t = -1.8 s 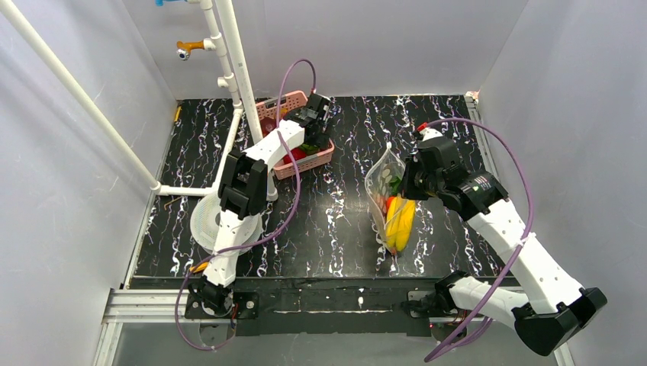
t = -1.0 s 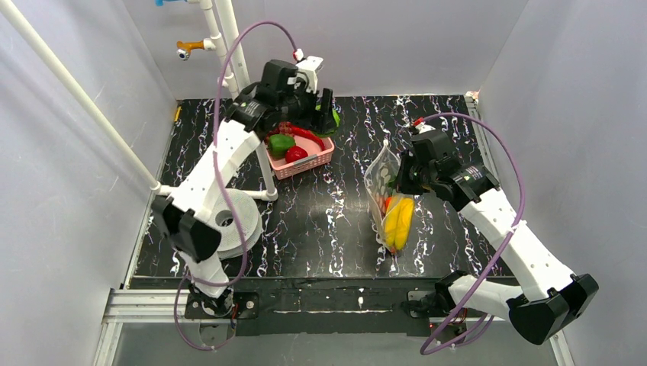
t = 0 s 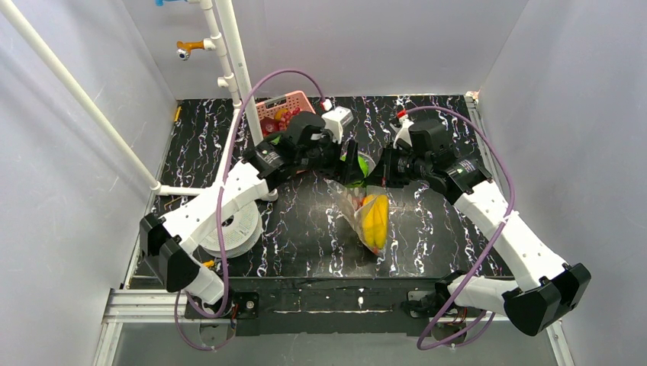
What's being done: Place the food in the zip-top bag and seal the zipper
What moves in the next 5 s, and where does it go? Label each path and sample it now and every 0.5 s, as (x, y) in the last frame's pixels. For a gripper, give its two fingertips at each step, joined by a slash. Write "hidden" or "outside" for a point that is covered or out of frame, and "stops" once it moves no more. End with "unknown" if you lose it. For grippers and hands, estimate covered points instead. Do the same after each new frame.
clear zip-top bag: (367, 204) (362, 203) (359, 202) (359, 204) (363, 199) (371, 194) (386, 195) stops
small green toy watermelon: (354, 169) (353, 170) (353, 175) (355, 208) (363, 215) (374, 220) (390, 222) (389, 229) stops
yellow bananas: (375, 222) (367, 220) (363, 219) (369, 221) (372, 219) (379, 215) (396, 214) (397, 225) stops
robot's left gripper: (343, 167)/(363, 175) (338, 166)/(359, 177) (335, 164)/(361, 178) (334, 160)/(363, 175) (314, 137)/(346, 151) (318, 132)/(352, 141) (300, 122)/(330, 126) (283, 145)/(308, 147) (282, 152)/(302, 152) stops
robot's right gripper: (366, 180)/(366, 180) (364, 181)/(364, 181) (364, 181)/(364, 181) (365, 184)/(365, 184) (375, 188)/(375, 188) (390, 184)/(390, 184) (401, 190)/(401, 190) (397, 192)/(397, 192) stops

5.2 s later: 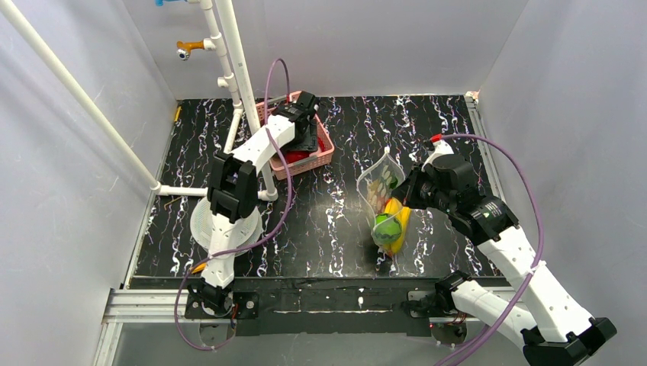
clear zip-top bag: (385, 200) (383, 200) (373, 200) (371, 200) (372, 202) (372, 202) (371, 197) (380, 194) (381, 197) stops
small green toy watermelon: (386, 228) (384, 228) (379, 227) (374, 224) (372, 225) (373, 225) (375, 223) (382, 222) (383, 227) stops
round red fruit: (296, 155) (318, 135) (349, 152) (362, 173) (363, 187) (372, 187) (374, 182) (384, 180) (384, 185) stops
yellow bananas: (397, 225) (395, 225) (387, 221) (379, 218) (384, 222) (384, 222) (384, 217) (395, 217) (395, 220) stops
robot's left gripper: (287, 152)/(307, 152) (307, 123)/(329, 122) (348, 151)/(360, 158) (354, 167)/(369, 173) (349, 167)/(371, 176) (339, 158)/(363, 170) (304, 132)/(336, 142) (305, 121)/(335, 130) (276, 131)/(303, 135) (268, 141)/(294, 144) (268, 143)/(294, 145)
robot's right gripper: (393, 191)/(393, 191) (392, 190)/(392, 190) (382, 187)/(382, 187) (382, 186)/(382, 186) (381, 186)/(381, 186) (380, 186)/(380, 186) (391, 181)/(391, 181) (395, 186)/(395, 186) stops

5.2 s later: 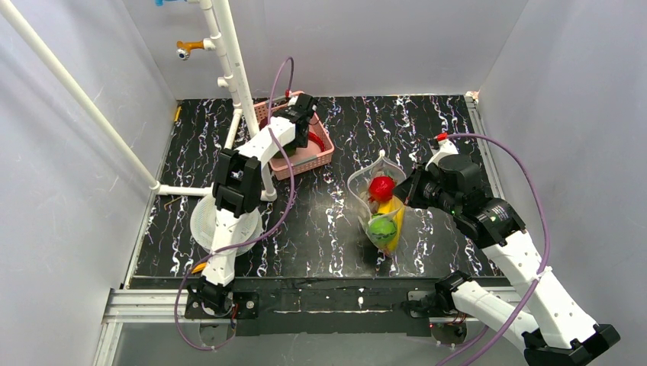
clear zip-top bag: (379, 200) (378, 201) (376, 202) (372, 204) (373, 205) (372, 207) (371, 207) (371, 205) (379, 205) (388, 210) (389, 215)
small green toy watermelon: (381, 230) (381, 230) (380, 231) (376, 229) (376, 228) (377, 228) (377, 228) (379, 228) (387, 231) (397, 237) (399, 240)
round red fruit: (381, 188) (380, 189) (378, 190) (374, 190) (372, 192) (372, 190) (372, 189) (373, 187) (382, 188) (390, 194) (389, 199)
green bell pepper: (285, 147) (300, 137) (336, 120) (355, 151) (367, 177) (361, 195) (358, 205) (362, 204) (371, 205) (379, 211) (379, 218)
yellow bananas: (393, 223) (393, 224) (392, 224) (390, 224) (389, 223) (390, 222) (390, 221) (391, 221) (399, 222) (407, 227) (409, 231)
robot's left gripper: (274, 143)/(292, 145) (285, 132)/(308, 135) (326, 113)/(348, 116) (348, 148)/(359, 158) (357, 172)/(371, 182) (354, 186)/(372, 199) (352, 185)/(371, 201) (332, 142)/(359, 162) (314, 112)/(346, 125) (298, 108)/(327, 115) (279, 123)/(301, 129)
robot's right gripper: (394, 189)/(394, 189) (392, 190)/(392, 190) (390, 190)/(390, 190) (383, 187)/(383, 187) (382, 187)/(382, 187) (383, 186)/(383, 186) (384, 186)/(384, 186) (386, 185)/(386, 185) (393, 189)/(393, 189) (409, 197)/(409, 197) (402, 201)/(402, 201)

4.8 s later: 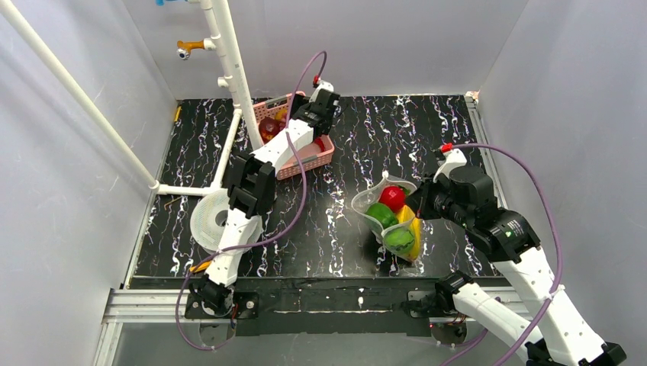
clear zip-top bag: (390, 214) (386, 218) (385, 218) (383, 218) (381, 218) (381, 216) (380, 214) (376, 209) (370, 204) (360, 202) (352, 203)
small green toy watermelon: (399, 240) (399, 240) (398, 241) (397, 241) (394, 240) (393, 239) (393, 237) (388, 232) (382, 227) (373, 224) (365, 224)
round red fruit: (392, 198) (383, 201) (380, 201) (378, 201) (376, 202) (377, 199) (378, 197) (374, 192) (369, 187) (361, 185) (353, 186)
green bell pepper: (381, 216) (376, 222) (375, 223) (373, 223) (371, 223) (371, 221) (370, 218) (367, 212) (362, 207) (350, 205) (338, 207)
bunch of red grapes: (289, 121) hidden hidden hidden hidden hidden (326, 105) (329, 108) (337, 145) (346, 180) (352, 186)
yellow bananas: (410, 232) (406, 229) (404, 228) (403, 228) (400, 228) (400, 227) (400, 225) (397, 221) (392, 216) (382, 213) (376, 214)
robot's left gripper: (289, 118)/(314, 125) (276, 125)/(296, 131) (279, 129)/(289, 131) (278, 135)/(293, 138) (288, 137)/(290, 138) (294, 125)/(296, 126) (301, 97)/(304, 98) (309, 101)/(312, 102) (325, 158)/(326, 159) (343, 175)/(343, 176) (349, 182)/(350, 183)
robot's right gripper: (406, 199)/(406, 199) (401, 201)/(401, 201) (399, 200)/(399, 200) (398, 199)/(398, 199) (397, 200)/(397, 200) (397, 197)/(397, 197) (395, 194)/(395, 194) (391, 188)/(391, 188) (384, 182)/(384, 182) (368, 180)/(368, 180) (360, 179)/(360, 179)

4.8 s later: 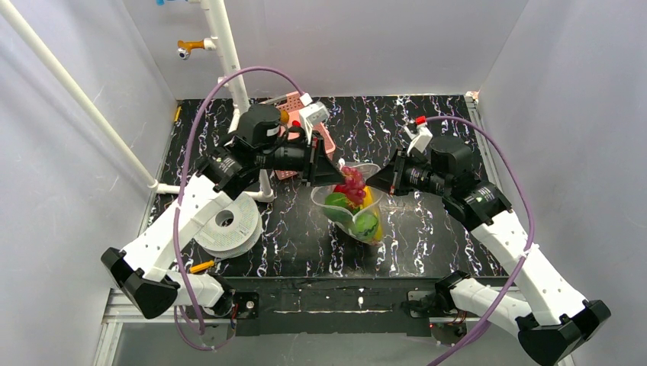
clear zip-top bag: (351, 202) (354, 204) (357, 204) (359, 203) (347, 210) (344, 203) (347, 199) (337, 200) (361, 202) (366, 195) (377, 192)
small green toy watermelon: (365, 224) (366, 224) (367, 224) (371, 220) (353, 227) (353, 223) (356, 223) (332, 225) (363, 229) (354, 219) (363, 214)
round red fruit: (354, 186) (352, 186) (352, 185) (352, 186) (348, 188) (343, 183) (343, 183) (353, 203) (358, 184) (368, 174) (384, 178)
green bell pepper: (339, 206) (338, 207) (338, 208) (341, 206) (329, 208) (328, 202) (333, 200) (339, 199) (356, 199) (364, 188) (375, 186)
bunch of red grapes: (352, 185) (352, 188) (352, 193) (355, 201) (348, 208) (347, 200) (350, 198) (354, 207) (367, 205) (369, 201) (380, 196)
yellow bananas: (373, 213) (379, 214) (383, 214) (386, 211) (370, 223) (369, 218) (371, 218) (323, 228) (372, 238) (355, 232) (363, 229)
robot's left gripper: (345, 178)/(346, 180) (348, 184)/(349, 185) (342, 194)/(344, 195) (348, 191)/(350, 192) (330, 188)/(349, 195) (305, 178)/(330, 188) (323, 200)/(324, 200) (343, 190)/(345, 190) (354, 183)/(355, 183) (349, 187)/(351, 187) (345, 173)/(360, 174)
robot's right gripper: (367, 179)/(367, 179) (360, 180)/(360, 180) (361, 180)/(361, 180) (354, 178)/(354, 178) (352, 178)/(352, 178) (353, 177)/(353, 177) (356, 180)/(356, 180) (366, 185)/(366, 185) (371, 184)/(371, 184) (370, 191)/(370, 191) (386, 183)/(386, 183)

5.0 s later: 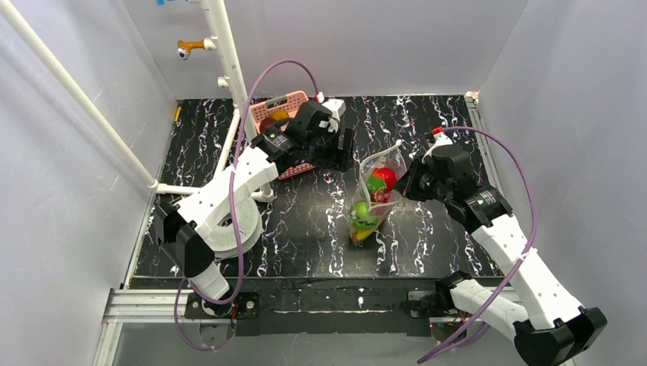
clear zip-top bag: (377, 192) (380, 194) (382, 195) (382, 195) (382, 195) (381, 195) (380, 195) (377, 195) (370, 197) (362, 199) (361, 203)
round red fruit: (383, 178) (388, 179) (390, 180) (389, 180) (389, 180) (388, 180) (387, 180) (383, 179) (374, 177) (362, 179) (358, 183)
green bell pepper: (375, 186) (380, 187) (382, 188) (382, 188) (382, 188) (381, 188) (380, 188) (375, 189) (365, 190) (354, 196) (351, 199)
bunch of red grapes: (380, 196) (384, 199) (385, 201) (385, 201) (384, 202) (384, 201) (383, 201) (380, 199) (373, 197) (364, 199) (360, 201)
red chili pepper: hidden (307, 140) (307, 140) (307, 140) (307, 140) (308, 140) (309, 141) (318, 148) (334, 167) (345, 183) (352, 182)
yellow bananas: (363, 228) (366, 231) (367, 232) (367, 232) (367, 232) (367, 232) (366, 232) (369, 232) (374, 230) (374, 226) (377, 224)
robot's left gripper: (329, 159)/(352, 164) (296, 120)/(326, 125) (281, 120)/(307, 124) (267, 117)/(291, 118) (282, 128)/(303, 123) (295, 140)/(307, 134) (306, 141)/(311, 139) (327, 131)/(331, 130) (339, 177)/(341, 175) (353, 187)/(355, 182) (355, 181)/(359, 171)
robot's right gripper: (395, 185)/(395, 185) (399, 188)/(399, 188) (396, 190)/(396, 190) (393, 190)/(393, 190) (392, 191)/(392, 191) (393, 190)/(393, 190) (394, 190)/(394, 190) (393, 187)/(393, 187) (377, 180)/(377, 180) (366, 182)/(366, 182) (365, 183)/(365, 183)

